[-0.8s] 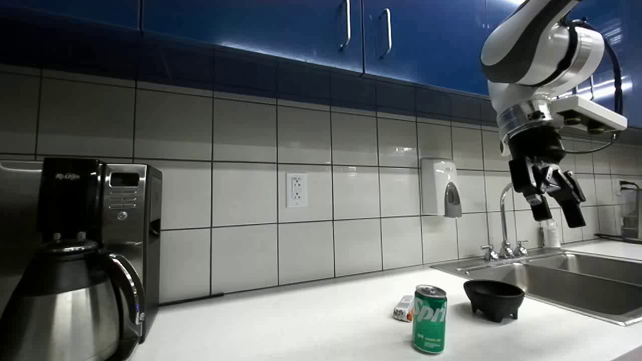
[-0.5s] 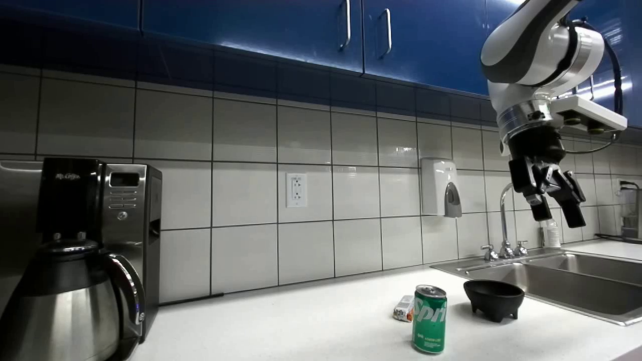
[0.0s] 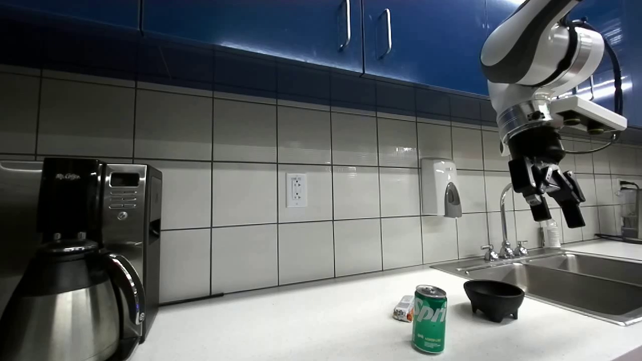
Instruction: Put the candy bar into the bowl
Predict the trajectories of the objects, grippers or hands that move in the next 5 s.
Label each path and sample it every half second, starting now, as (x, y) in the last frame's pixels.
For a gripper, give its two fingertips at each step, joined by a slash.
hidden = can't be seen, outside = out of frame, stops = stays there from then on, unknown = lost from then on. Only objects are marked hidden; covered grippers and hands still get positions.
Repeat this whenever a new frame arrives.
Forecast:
gripper: (574, 227)/(546, 221) (539, 241)/(504, 234) (508, 255)/(468, 250) (480, 268)/(439, 264) (456, 273)/(417, 268) (438, 281)/(400, 276) (429, 291)/(391, 286) (431, 299)/(394, 294) (431, 305)/(394, 300) (422, 309)/(395, 305) (416, 310)/(399, 308)

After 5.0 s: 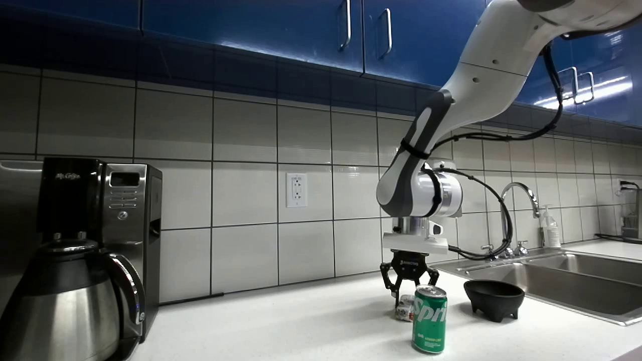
candy bar in white and orange wrapper: (406, 308) (403, 296) (404, 274) (420, 266) (440, 266) (459, 270) (476, 279) (486, 286) stops
gripper: (416, 310)/(399, 308) (413, 300)/(396, 297) (413, 278)/(396, 274) (428, 268)/(410, 264) (449, 270)/(431, 265) (469, 274)/(449, 270) (488, 283)/(467, 278) (500, 290)/(476, 284) (512, 288)/(468, 278) (505, 278)/(460, 268) (500, 273)/(454, 264)

